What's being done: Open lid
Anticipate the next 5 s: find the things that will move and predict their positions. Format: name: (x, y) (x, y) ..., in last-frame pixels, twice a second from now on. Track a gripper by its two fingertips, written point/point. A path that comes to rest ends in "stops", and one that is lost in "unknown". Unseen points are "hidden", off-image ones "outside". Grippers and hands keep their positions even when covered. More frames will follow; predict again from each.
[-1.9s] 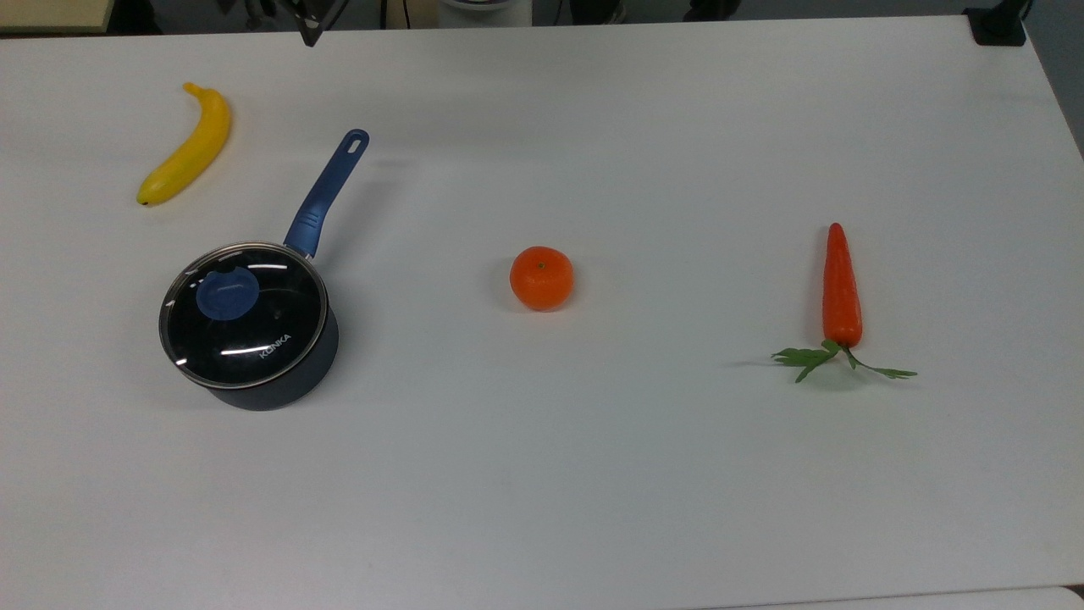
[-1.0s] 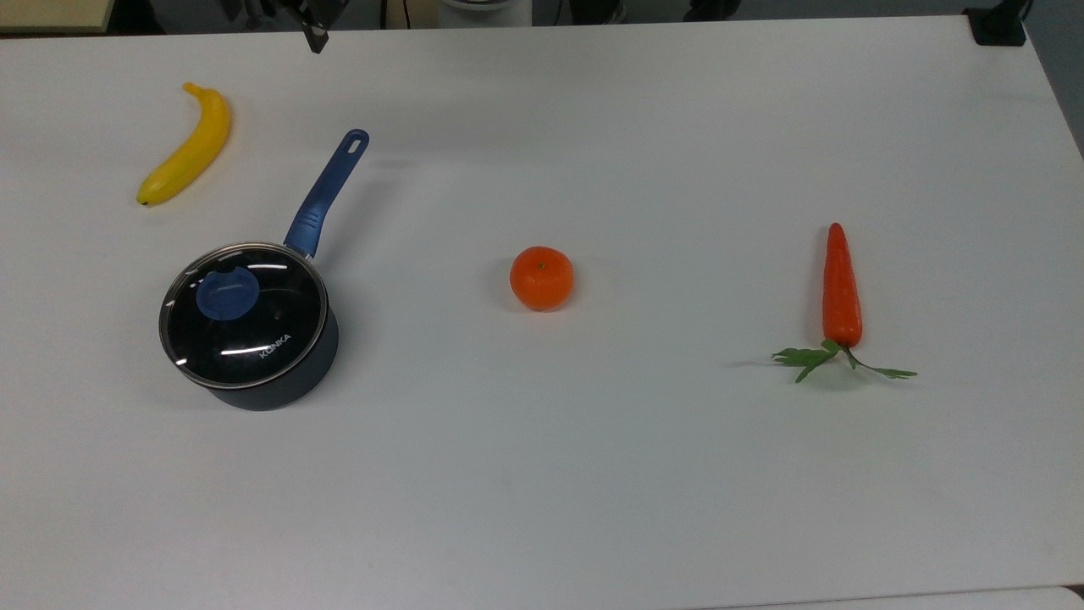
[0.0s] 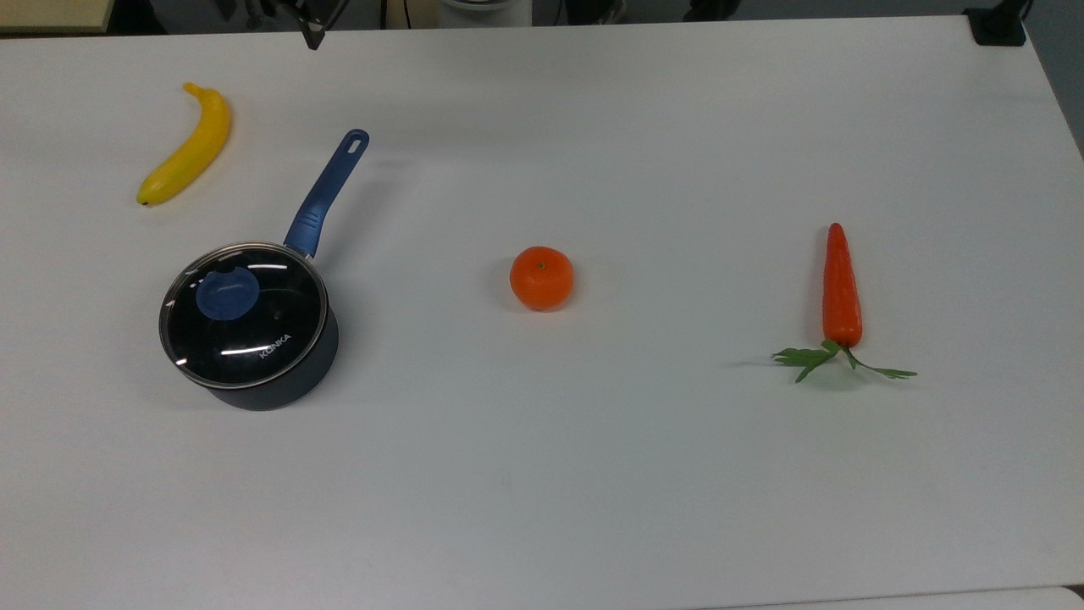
gripper: (231, 15)/(312, 42) (216, 20)/(294, 44) (171, 61)/(234, 95) (203, 135)/(210, 191) (212, 195)/(201, 248) (211, 234)/(194, 290) (225, 267)/(211, 323) (226, 278)/(216, 334) (235, 273)/(233, 327) stops

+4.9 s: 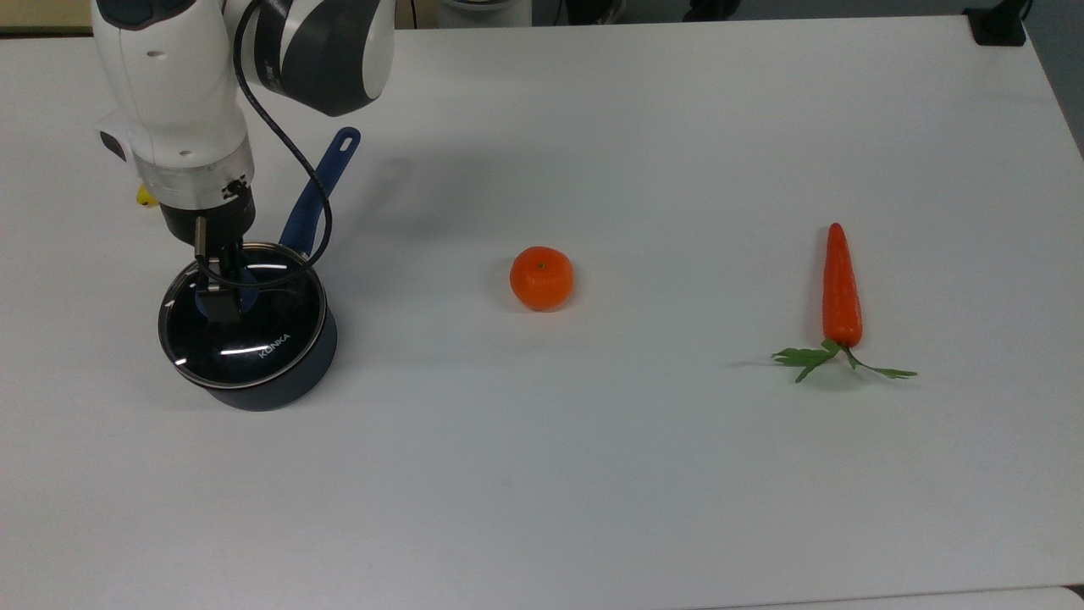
glass lid with blue knob: (242, 315) (234, 312) (215, 301) (169, 258) (101, 205) (71, 181) (53, 193) (54, 227) (64, 250) (77, 258) (84, 262)
gripper: (235, 275)/(233, 321) (232, 277)/(230, 319) (201, 260)/(196, 302) (180, 225)/(176, 268) (75, 161)/(84, 199) (48, 145)/(66, 175) (31, 157)/(52, 185) (32, 197)/(50, 225) (43, 216)/(62, 243) (59, 227)/(79, 254) (65, 231)/(85, 258)

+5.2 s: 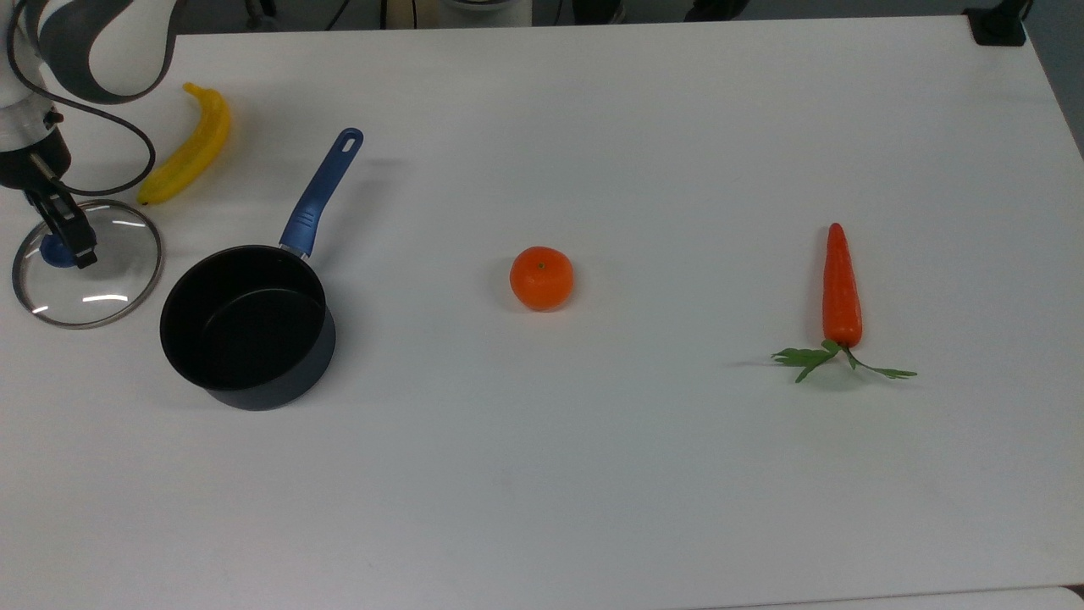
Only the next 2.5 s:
gripper: (68, 233)/(89, 260) (87, 238)/(113, 266) (79, 219)/(115, 257) (128, 145)/(183, 185) (309, 79)/(391, 101) (323, 55)/(407, 74)

